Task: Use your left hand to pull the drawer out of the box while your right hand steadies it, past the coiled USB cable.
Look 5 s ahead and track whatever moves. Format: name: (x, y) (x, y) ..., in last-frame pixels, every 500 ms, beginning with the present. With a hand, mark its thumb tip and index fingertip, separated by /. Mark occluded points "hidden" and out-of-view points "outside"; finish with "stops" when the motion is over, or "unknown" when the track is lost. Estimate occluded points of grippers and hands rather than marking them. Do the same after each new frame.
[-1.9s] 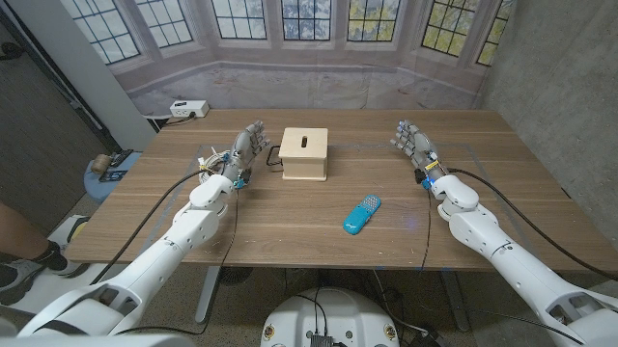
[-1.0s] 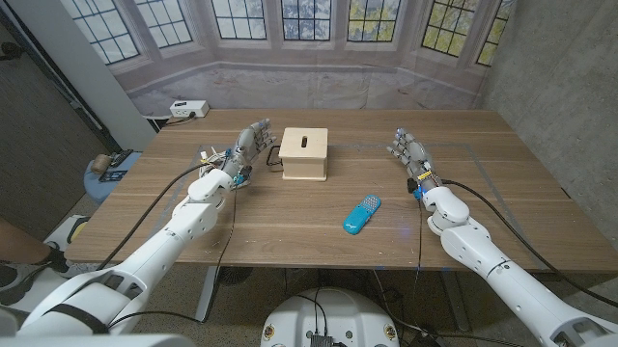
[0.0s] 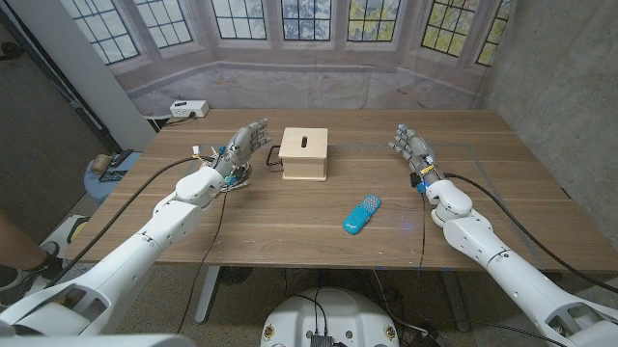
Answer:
left robot hand: (269, 139)/(266, 120) (263, 136)/(264, 117) (261, 132)/(265, 117) (263, 131)/(266, 120) (264, 136)/(265, 125) (264, 139)/(263, 128) (263, 142)/(263, 130) (263, 145)/(265, 135) (264, 149)/(267, 140) (265, 152)/(270, 145) (269, 153)/(275, 146)
right robot hand: (389, 145)/(400, 125) (390, 143)/(401, 124) (389, 142)/(400, 124) (390, 141)/(401, 123) (392, 140)/(402, 121) (393, 137)/(403, 119) (393, 134)/(404, 116) (395, 131)/(405, 113) (396, 129)/(406, 111) (395, 127)/(404, 108) (394, 124)/(404, 106)

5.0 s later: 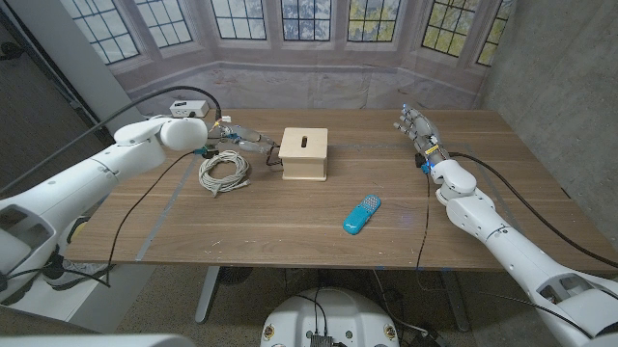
left robot hand: (269, 153)/(275, 146) (272, 154)/(278, 147) (273, 156)/(278, 150) (275, 158)/(278, 152) (276, 158)/(278, 155) (277, 159)/(279, 157) (277, 161)/(278, 159) (273, 162)/(274, 166) stops

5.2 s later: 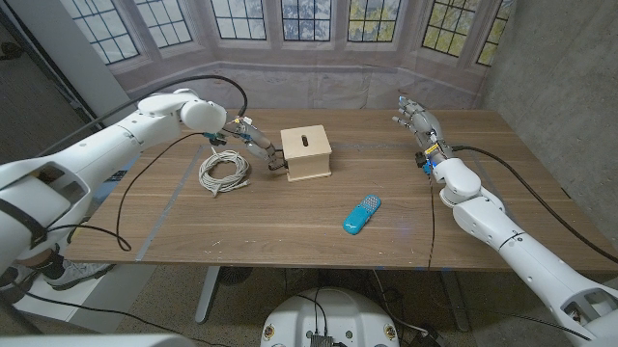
right robot hand: (393, 118)/(401, 97) (389, 116)/(398, 96) (380, 117)/(385, 96) (369, 119)/(366, 101) (356, 121)/(349, 107) (344, 121)/(336, 111) (333, 124)/(326, 117) (322, 129)/(318, 122) (311, 134)/(312, 125) (306, 140)/(307, 131) (304, 144)/(306, 137)

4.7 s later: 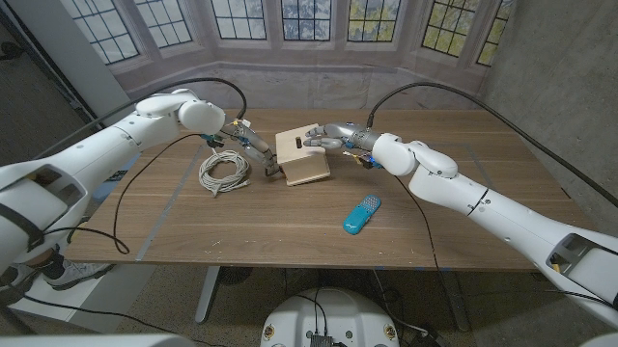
left robot hand: (267, 164)/(270, 173) (269, 162)/(270, 171) (269, 162)/(270, 171) (268, 162)/(269, 172) (267, 163)/(270, 173) (266, 165)/(270, 174) (265, 166)/(269, 175) (262, 168)/(268, 177) (260, 170)/(266, 179) (257, 171)/(263, 181) (255, 173)/(261, 182)

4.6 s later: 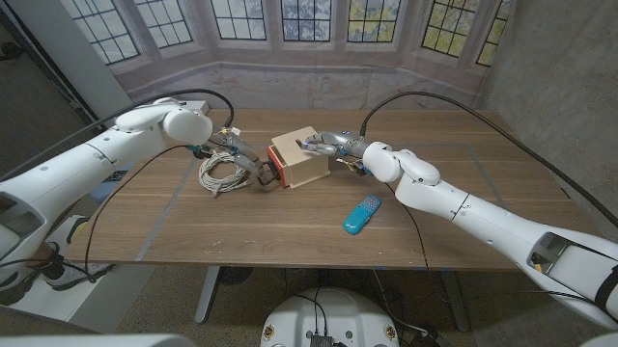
red-fronted wooden drawer with black handle: (289, 164) (286, 165) (284, 165) (281, 167) (278, 168) (275, 170) (274, 171) (272, 171) (268, 173) (265, 175) (262, 178)
left robot hand: (257, 172)/(263, 181) (255, 174)/(260, 182) (253, 176)/(258, 182) (250, 178)/(255, 183) (247, 180)/(253, 185) (245, 183)/(251, 187) (244, 184)/(250, 189) (242, 186)/(248, 189) (239, 189)/(245, 192) (235, 192)/(242, 196) (232, 196)/(239, 200)

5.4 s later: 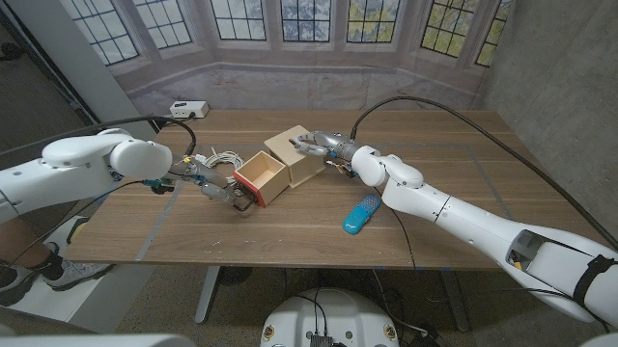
left robot hand: (229, 199)/(238, 202) (225, 199)/(235, 203) (220, 198)/(232, 203) (217, 199)/(230, 204) (216, 198)/(228, 204) (217, 195)/(228, 203) (219, 194)/(229, 202) (221, 192)/(231, 201) (223, 190)/(234, 199) stops
right robot hand: (295, 145)/(294, 142) (293, 146)/(292, 142) (292, 146)/(292, 142) (292, 146)/(292, 142) (290, 147)/(290, 142) (289, 148)/(289, 143) (288, 148)/(289, 144) (287, 147)/(291, 141) (286, 144)/(291, 136) (285, 141)/(291, 133) (287, 137)/(293, 129)

